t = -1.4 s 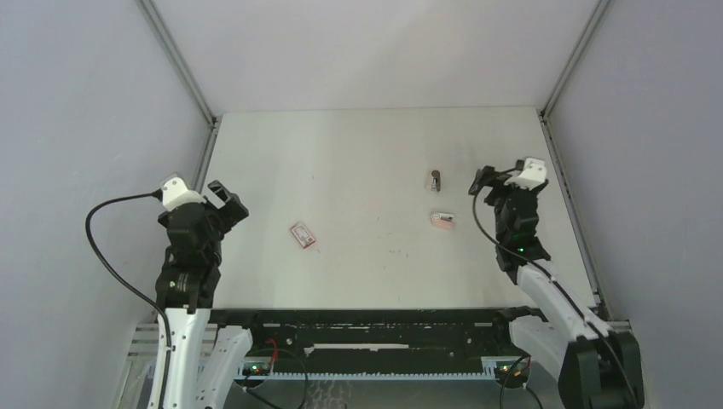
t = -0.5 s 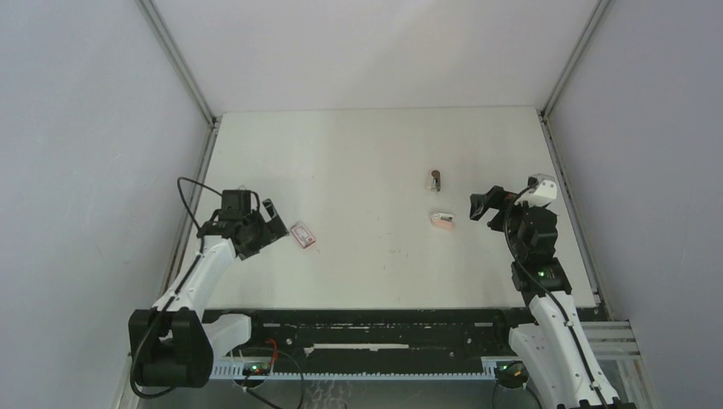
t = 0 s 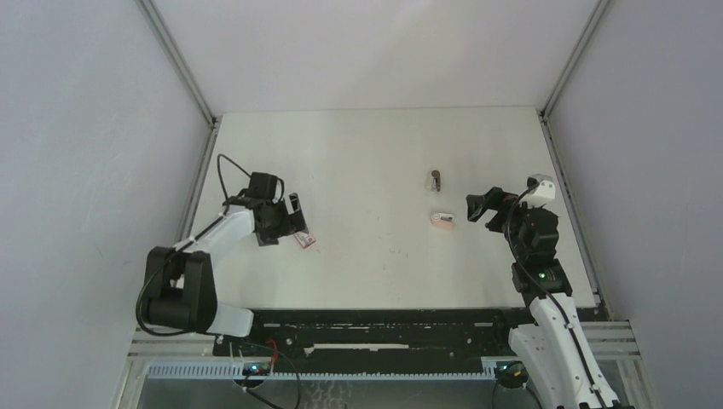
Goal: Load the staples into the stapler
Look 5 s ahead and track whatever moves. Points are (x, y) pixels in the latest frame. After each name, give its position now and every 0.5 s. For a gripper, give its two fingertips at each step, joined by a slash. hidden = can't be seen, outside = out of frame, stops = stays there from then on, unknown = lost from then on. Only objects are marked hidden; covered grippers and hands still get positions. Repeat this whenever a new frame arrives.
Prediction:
red and white staple box: (303, 235) (304, 235) (305, 235) (306, 235) (306, 235) (315, 234) (318, 235) (320, 235) (321, 235) (323, 236) (326, 237)
robot's left gripper: (280, 241)/(306, 232) (302, 229)/(329, 226) (295, 219)/(323, 217) (294, 233)/(322, 231) (298, 237)/(325, 237) (311, 234)/(332, 240) (320, 235)/(334, 243) (321, 227)/(341, 230) (314, 237)/(336, 231) (308, 235)/(332, 229) (318, 226)/(341, 227)

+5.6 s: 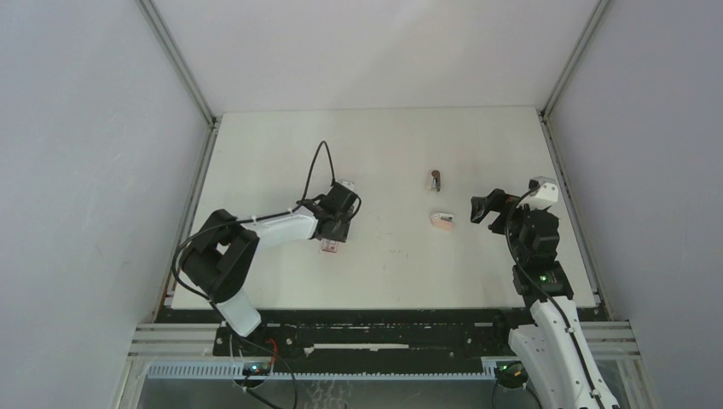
red and white staple box: (331, 240) (334, 248) (341, 245) stops
robot's left gripper: (327, 232)/(340, 235) (336, 240)/(346, 246) (341, 235)/(350, 243) (343, 230)/(351, 239) (344, 230)/(352, 239) (344, 230)/(353, 239) (344, 230)/(352, 239) (343, 230)/(352, 240) (345, 232)/(354, 240) (338, 240)/(348, 247) (337, 242)/(347, 249)
robot's right gripper: (474, 198)/(506, 205) (465, 200)/(494, 204) (410, 217)/(424, 219) (376, 223)/(382, 227) (358, 225)/(362, 227) (354, 229)/(355, 230) (353, 232)/(353, 232) (357, 224)/(357, 224) stops

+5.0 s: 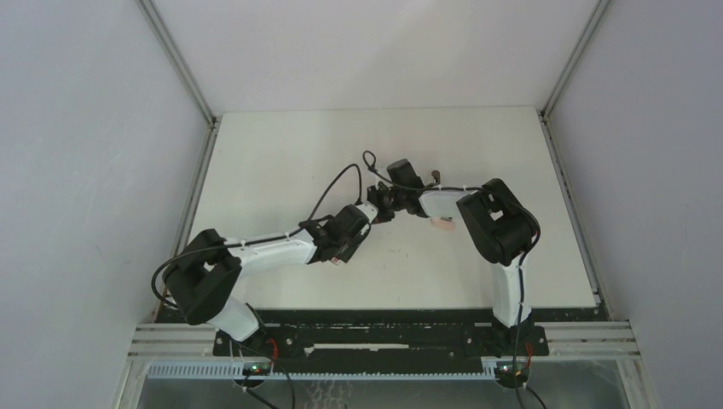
brown and beige stapler: (434, 181) (434, 181) hidden hidden (434, 181) (434, 181) (434, 181) (434, 181) (434, 181) (426, 190) (406, 220)
robot's left gripper: (337, 242)/(347, 249) (336, 241)/(348, 250) (307, 216)/(335, 223) (239, 200)/(269, 188) (219, 202)/(251, 190) (216, 203)/(249, 191) (216, 204)/(249, 192) (215, 205)/(248, 192) (214, 205)/(247, 192) (245, 201)/(273, 192) (343, 225)/(364, 247)
robot's right gripper: (358, 224)/(358, 224) (363, 218)/(363, 218) (363, 213)/(376, 212) (407, 192)/(430, 187) (440, 192)/(458, 192) (437, 185)/(450, 185) (437, 186)/(444, 185) (436, 189)/(440, 189) (438, 188)/(439, 188) (439, 188)/(439, 188) (409, 236)/(409, 235)

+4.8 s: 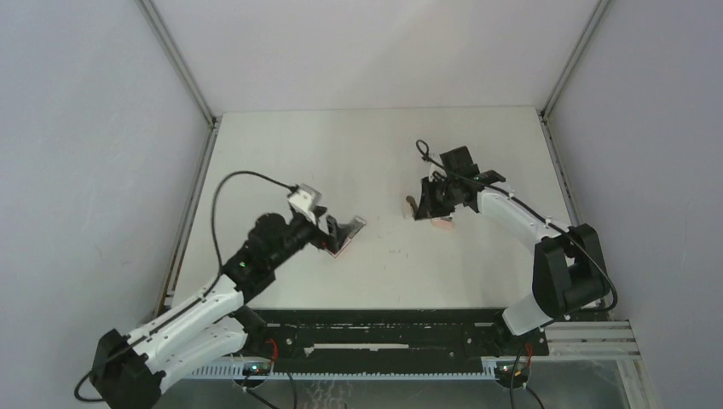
brown and beige stapler: (410, 208) (396, 244) (387, 271) (386, 276) (385, 279) (385, 280) hidden (386, 267) stops
robot's left gripper: (327, 209)/(351, 223) (365, 240)/(379, 269) (380, 267)/(385, 291) (383, 269)/(388, 295) (392, 278)/(394, 290) (395, 275)/(397, 284) (386, 259)/(389, 265) stops
robot's right gripper: (417, 217)/(417, 217) (404, 262)/(404, 262) (398, 279)/(398, 279) (398, 286)/(398, 285) (397, 288)/(397, 288) (399, 280)/(401, 279) (398, 266)/(409, 263) (392, 256)/(399, 256) (390, 260)/(395, 260) (390, 263)/(394, 263) (388, 266)/(391, 266)

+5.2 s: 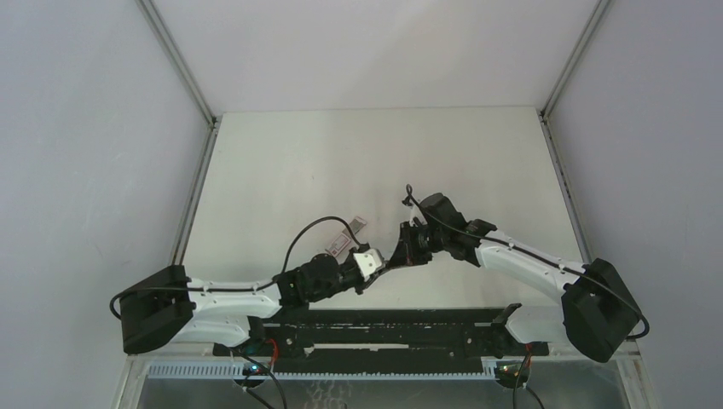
brown and beige stapler: (384, 264) (385, 257) (379, 245) (377, 247) (376, 247) (376, 247) (375, 247) (374, 245) (376, 246) (375, 242) (382, 230)
robot's left gripper: (385, 260)/(388, 266) (371, 236)/(391, 261) (346, 234)/(371, 237) (354, 245)/(379, 246) (355, 245)/(377, 247) (360, 245)/(374, 245) (363, 244)/(373, 244) (362, 242)/(372, 242) (358, 243)/(367, 243) (347, 249)/(356, 249) (326, 235)/(347, 235)
robot's right gripper: (389, 266)/(389, 266) (393, 256)/(393, 256) (387, 246)/(387, 246) (380, 249)/(381, 249) (381, 248)/(381, 248) (380, 249)/(381, 249) (380, 248)/(380, 248) (381, 245)/(381, 245) (387, 246)/(387, 246) (392, 241)/(392, 241) (402, 232)/(402, 232)

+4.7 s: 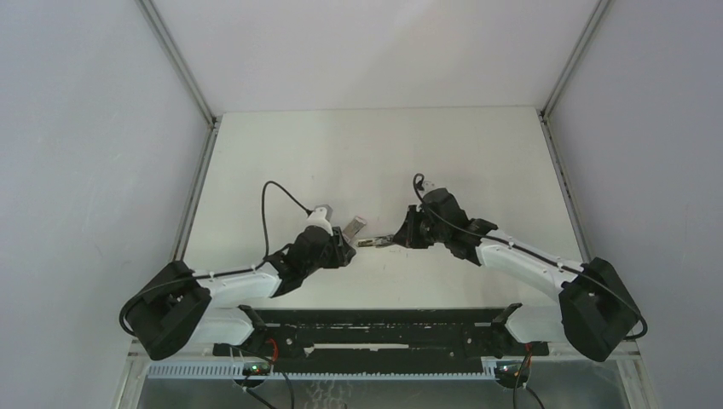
brown and beige stapler: (376, 241) (383, 224) (364, 207) (348, 196) (350, 200) (356, 200) (359, 200) hidden hidden hidden (359, 200)
robot's left gripper: (345, 251)/(354, 250) (307, 224)/(330, 221) (288, 230)/(312, 224) (287, 234)/(311, 228) (287, 235)/(312, 228) (286, 236)/(311, 229) (287, 235)/(310, 231) (381, 205)/(399, 219) (429, 208)/(439, 227) (444, 202)/(454, 219) (446, 219)/(454, 235)
robot's right gripper: (394, 240)/(394, 240) (402, 225)/(403, 225) (377, 193)/(377, 194) (364, 194)/(364, 194) (367, 198)/(369, 199) (369, 195)/(379, 198) (399, 185)/(415, 188) (438, 199)/(457, 202) (447, 206)/(468, 209) stops

